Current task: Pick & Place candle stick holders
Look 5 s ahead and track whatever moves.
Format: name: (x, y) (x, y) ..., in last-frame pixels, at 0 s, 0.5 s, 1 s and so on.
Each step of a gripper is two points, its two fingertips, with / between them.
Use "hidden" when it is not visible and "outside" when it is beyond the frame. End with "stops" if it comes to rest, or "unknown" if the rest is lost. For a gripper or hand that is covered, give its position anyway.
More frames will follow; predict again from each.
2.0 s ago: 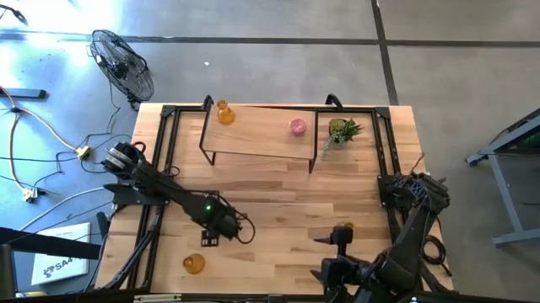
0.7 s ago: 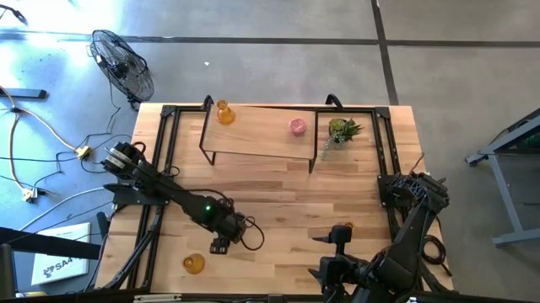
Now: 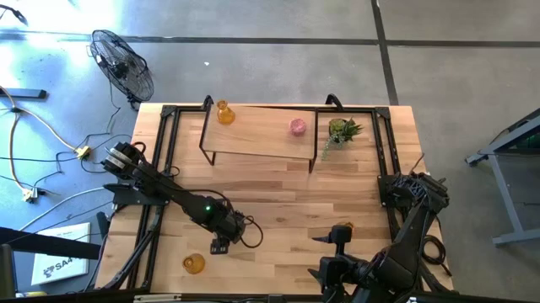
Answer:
robot's left gripper: (228, 222)/(227, 240) (223, 222)/(223, 239) (222, 221)/(222, 237) (219, 219)/(219, 235) (225, 211)/(224, 229) (240, 166)/(239, 184) (263, 130)/(262, 147) (276, 124)/(274, 140) (277, 127)/(273, 142) (277, 119)/(272, 140) (284, 114)/(279, 139)
robot's right gripper: (308, 267)/(313, 237) (308, 267)/(313, 237) (308, 267)/(313, 237) (308, 266)/(312, 237) (307, 275)/(310, 245) (312, 300)/(314, 266) (302, 301)/(309, 269) (287, 299)/(296, 268) (279, 292)/(289, 263) (281, 295)/(291, 265) (282, 296)/(291, 266)

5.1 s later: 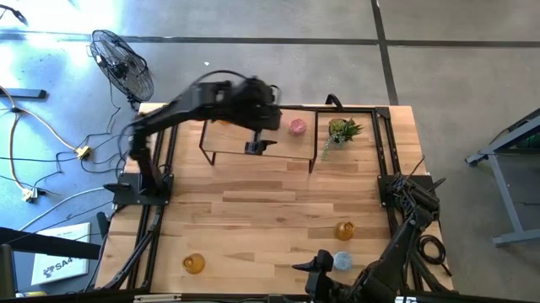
robot's left gripper: (281, 114)/(277, 141) (246, 172)/(237, 198) (211, 214)/(208, 241) (199, 248)/(197, 276) (195, 256)/(198, 285) (177, 247)/(189, 269) (181, 256)/(191, 279) (182, 252)/(193, 274) (182, 247)/(191, 269) (187, 249)/(192, 263) (189, 251)/(192, 260)
robot's right gripper: (283, 298)/(292, 267) outside/(294, 272) outside/(291, 272) (287, 301)/(283, 272) (282, 301)/(273, 272) stops

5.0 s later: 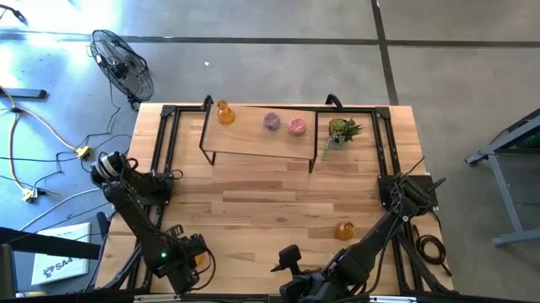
amber glass candle holder: (196, 262) (208, 249) (212, 241) hidden (236, 151) (228, 139) (223, 130) stops
robot's left gripper: (189, 250)/(192, 260) (202, 238)/(203, 247) (207, 225)/(207, 235) (222, 192)/(222, 202) (233, 136)/(235, 146) (221, 120)/(224, 127) (220, 121)/(223, 128) (219, 120)/(223, 127) (219, 120)/(222, 126) (216, 118)/(223, 128) (211, 116)/(219, 125)
robot's right gripper: (280, 300)/(271, 271) (280, 301)/(273, 271) outside/(278, 273) outside/(280, 272) outside/(288, 275) outside/(290, 273) stops

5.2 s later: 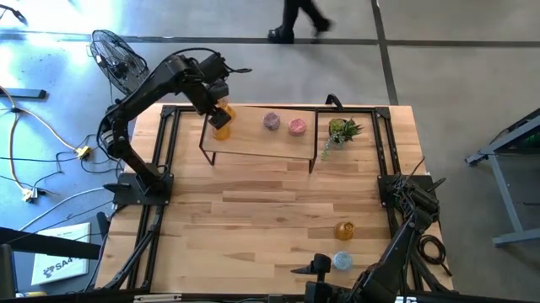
robot's left gripper: (215, 115)/(223, 124) (227, 133)/(232, 145) (231, 157)/(232, 173) (230, 166)/(231, 182) (230, 163)/(232, 179) (231, 159)/(232, 176) stops
robot's right gripper: outside/(291, 272) (286, 301)/(293, 271) (319, 283)/(340, 270) (337, 283)/(362, 274) (338, 270)/(360, 257) (332, 267)/(351, 257) (335, 266)/(355, 257) (333, 267)/(353, 259) (330, 270)/(350, 262) (331, 269)/(350, 263) (331, 268)/(344, 262)

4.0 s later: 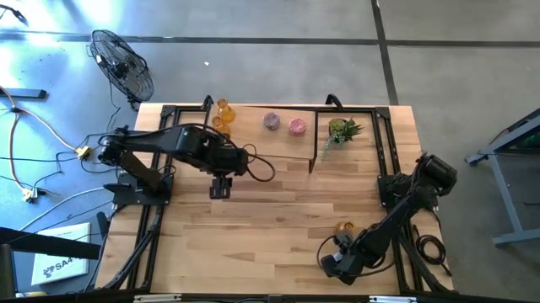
light blue candle holder: (342, 261) (338, 258) (335, 254) (331, 245) (327, 221) hidden hidden hidden hidden hidden hidden
robot's left gripper: (232, 163)/(232, 179) (232, 159)/(232, 176) (233, 159)/(233, 176) (231, 165)/(232, 181) (221, 186)/(223, 203) (213, 206)/(219, 224) (220, 223)/(226, 239) (222, 226)/(229, 242) stops
robot's right gripper: (330, 270)/(350, 262) (331, 269)/(350, 263) (331, 268)/(344, 262) (326, 258)/(339, 247) (314, 217)/(325, 201) (301, 173)/(313, 159) (289, 144)/(300, 133) (285, 151)/(294, 140) (282, 150)/(294, 138) (277, 143)/(288, 130) (286, 162)/(296, 144)

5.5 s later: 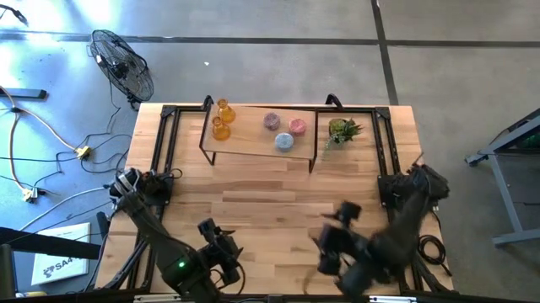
amber glass candle holder: hidden (344, 231) (344, 231) (344, 230) (347, 221) (350, 213) stops
robot's left gripper: (235, 232)/(243, 248) (258, 221)/(263, 237) (263, 221)/(266, 236) (265, 223)/(267, 238) (265, 225)/(267, 240) (265, 225)/(267, 241) (265, 226)/(267, 241) (265, 226)/(267, 241) (276, 233)/(278, 249) (296, 241)/(299, 258) (307, 248)/(310, 266)
robot's right gripper: (312, 234)/(320, 213) (330, 242)/(340, 224) (347, 248)/(358, 232) (342, 244)/(355, 231) (340, 233)/(354, 223) (336, 237)/(350, 226) (334, 242)/(347, 230) (333, 244)/(347, 230) (322, 252)/(333, 232) (311, 244)/(323, 223) (309, 241)/(322, 220)

